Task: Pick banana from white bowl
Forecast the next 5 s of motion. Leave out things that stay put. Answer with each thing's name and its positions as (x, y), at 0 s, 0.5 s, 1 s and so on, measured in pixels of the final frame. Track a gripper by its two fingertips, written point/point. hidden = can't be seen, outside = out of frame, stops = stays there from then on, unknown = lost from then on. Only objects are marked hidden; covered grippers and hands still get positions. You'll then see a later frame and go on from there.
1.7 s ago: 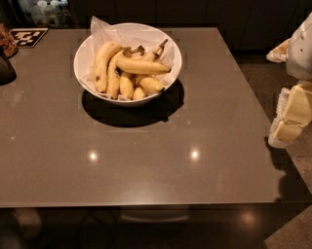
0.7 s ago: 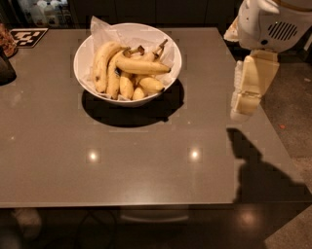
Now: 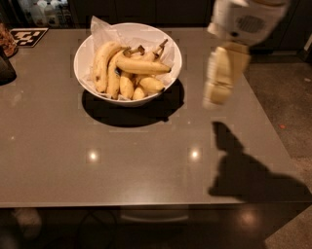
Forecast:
robot gripper: (210, 106)/(209, 30) (176, 93)/(179, 28) (142, 80)/(149, 25) (138, 77)/(145, 29) (134, 75)/(140, 33) (127, 75)/(136, 37) (123, 75)/(132, 41) (122, 77)/(131, 44) (124, 80)/(132, 49) (127, 75)/(133, 55) (130, 70)/(134, 60)

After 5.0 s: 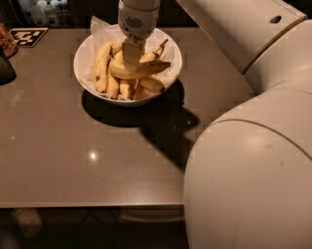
yellow banana: (137, 69) (137, 69) (137, 69) (136, 69) (129, 75) (129, 75) (129, 74) (131, 72) (132, 71) stops
robot gripper: (130, 70)/(134, 60) (130, 70)/(134, 61) (130, 70)/(134, 61) (129, 71)/(133, 61) (123, 84)/(133, 49) (124, 83)/(133, 51) (127, 79)/(133, 55) (129, 74)/(133, 59) (130, 70)/(133, 60) (131, 67)/(133, 61) (129, 70)/(133, 58)

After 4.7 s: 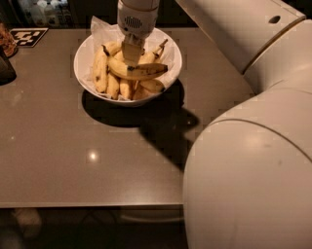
yellow banana: (135, 69) (133, 71) (131, 73) (129, 74) (129, 74) (129, 74) (129, 74) (130, 74) (130, 73) (132, 68) (135, 63)
robot gripper: (131, 66)/(134, 61) (128, 73)/(133, 57) (125, 80)/(133, 52) (122, 84)/(131, 50) (119, 87)/(128, 52) (118, 89)/(126, 55) (119, 90)/(127, 56) (123, 93)/(132, 60) (128, 90)/(134, 64) (131, 83)/(135, 62) (134, 75)/(136, 61)

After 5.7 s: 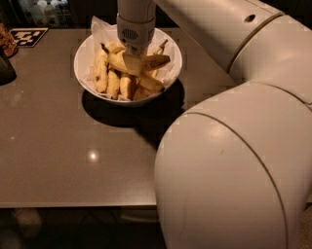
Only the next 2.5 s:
yellow banana: (135, 62) (127, 41) (121, 21) (129, 31) (138, 41) (143, 48)
robot gripper: (134, 74)/(136, 59) (125, 55)/(129, 40) (117, 38)/(122, 21) (124, 47)/(129, 31) (131, 57)/(137, 40) (136, 63)/(141, 46)

